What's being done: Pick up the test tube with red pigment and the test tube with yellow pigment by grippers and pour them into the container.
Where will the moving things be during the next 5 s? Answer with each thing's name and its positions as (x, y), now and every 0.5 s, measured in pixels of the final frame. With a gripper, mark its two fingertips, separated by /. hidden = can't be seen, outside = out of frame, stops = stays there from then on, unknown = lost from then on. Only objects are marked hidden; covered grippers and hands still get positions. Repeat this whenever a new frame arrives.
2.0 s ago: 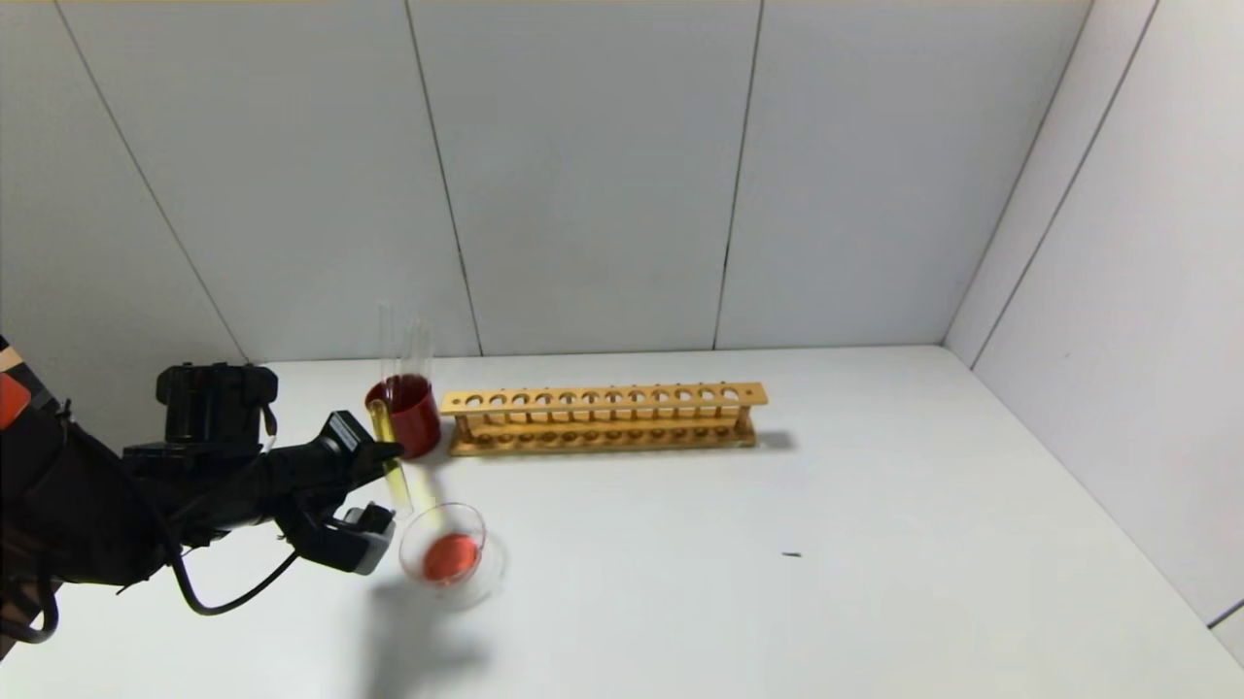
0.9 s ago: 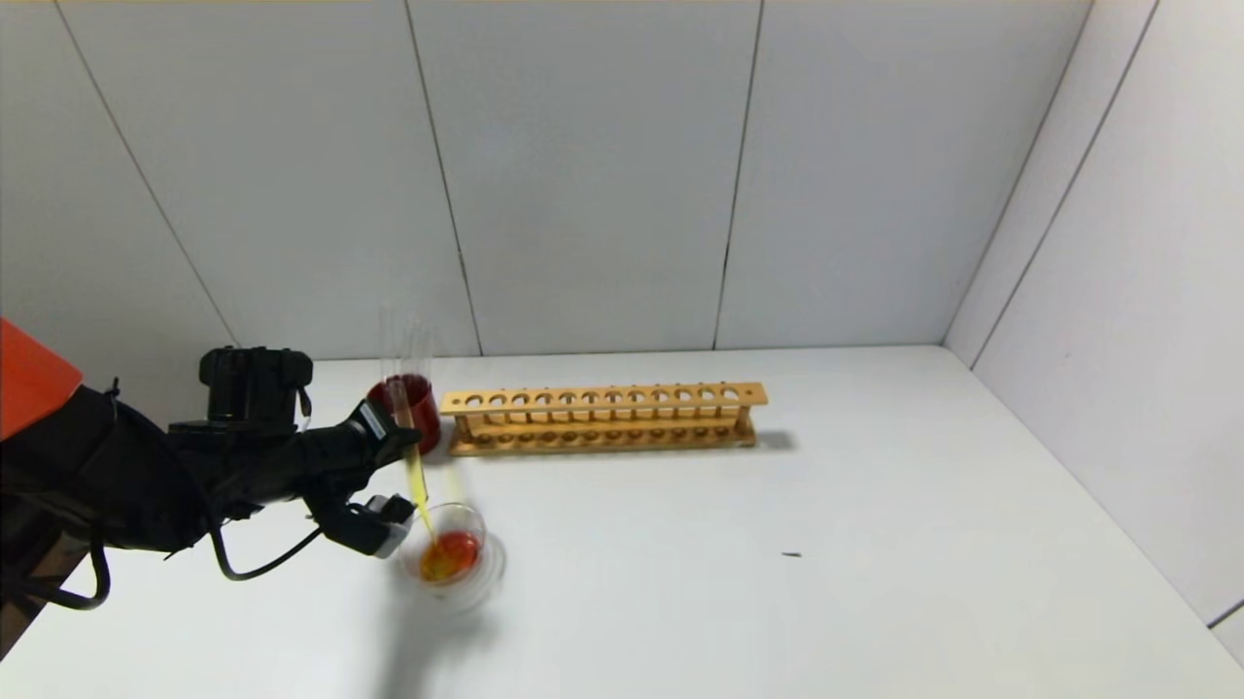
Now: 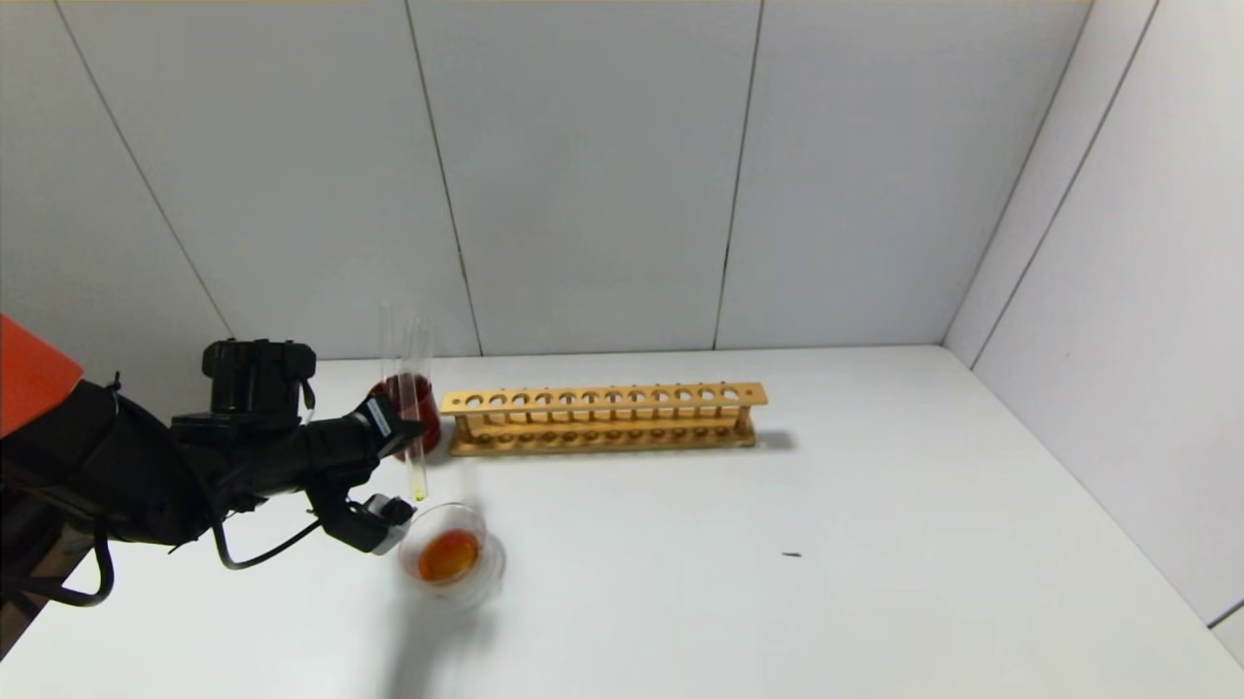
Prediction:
glass test tube with yellow pigment: (414, 435) (416, 431) (417, 430) (417, 430) (418, 429) (416, 428) (412, 429) (369, 416) (311, 305) (325, 295) (337, 302)
robot's left gripper: (421, 427)/(413, 434) (423, 424)/(415, 431) (422, 421)/(414, 427) (425, 423)/(416, 428) (426, 422)/(416, 426) (426, 416)/(416, 420) (422, 422)/(412, 426) (378, 407)/(373, 419) (321, 300)/(333, 314) (322, 286)/(338, 289) (332, 291)/(345, 293)

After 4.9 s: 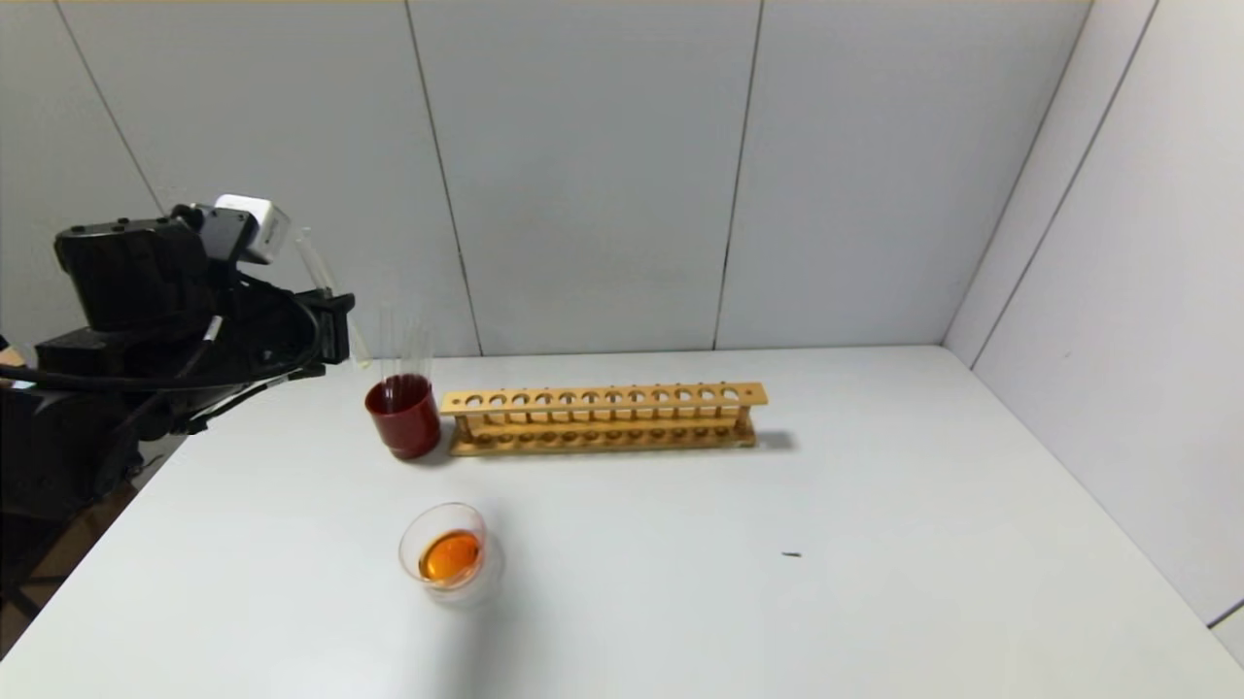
glass test tube with yellow pigment: (334, 299) (354, 325) (365, 343) (375, 360) (379, 375) (382, 384) (385, 390) (386, 392) (389, 391) (395, 390) (400, 389)
robot's left gripper: (327, 287)/(341, 288) (352, 318)/(365, 319) (362, 343)/(374, 344) (369, 355)/(380, 356) (371, 367)/(382, 367) (373, 376)/(384, 377) (375, 384)/(387, 385) (376, 385)/(388, 385) (371, 385)/(395, 386) (349, 385)/(419, 388) (345, 379)/(420, 382)

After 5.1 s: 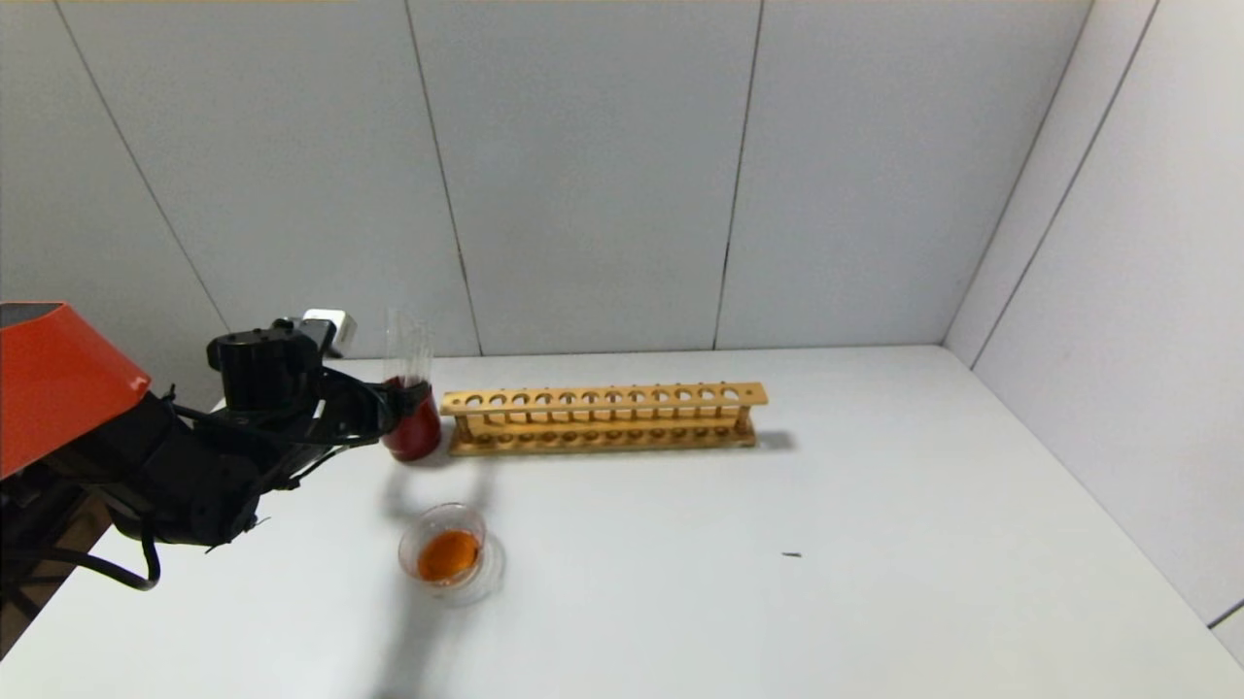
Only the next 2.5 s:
robot's left gripper: (343, 375)/(419, 378) (315, 323)/(400, 327) (200, 182)/(317, 189) outside outside outside

